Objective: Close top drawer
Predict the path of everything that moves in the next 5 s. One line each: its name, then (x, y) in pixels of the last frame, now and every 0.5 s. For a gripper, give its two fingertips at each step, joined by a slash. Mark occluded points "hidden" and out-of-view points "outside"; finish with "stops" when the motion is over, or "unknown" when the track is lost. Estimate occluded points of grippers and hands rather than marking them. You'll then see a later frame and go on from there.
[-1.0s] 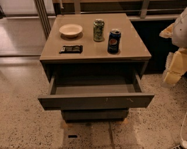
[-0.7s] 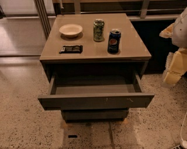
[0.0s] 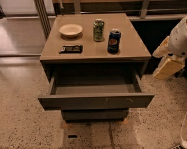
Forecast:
gray top drawer: (96, 93) (96, 93) (96, 93) (96, 93) (96, 93) (96, 93) (96, 93) (96, 93) (96, 93) (96, 91) (96, 88)
white gripper with yellow fingers: (153, 55)/(155, 77) (140, 78)/(141, 86) (130, 95)/(131, 98) (125, 104)/(126, 107) (125, 104)/(127, 107) (127, 107)/(127, 110) (124, 105)/(124, 108) (124, 105)/(124, 108) (123, 104)/(124, 107) (123, 101)/(123, 103) (121, 95)/(121, 98)

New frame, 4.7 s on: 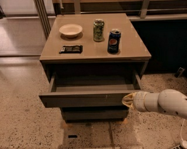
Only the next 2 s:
gray top drawer: (96, 91) (96, 87) (95, 83) (95, 80) (95, 80)
white gripper with yellow fingers: (122, 99)/(122, 102) (121, 93)/(121, 96) (119, 87)/(119, 90) (117, 83)/(117, 86) (117, 84)/(117, 87)

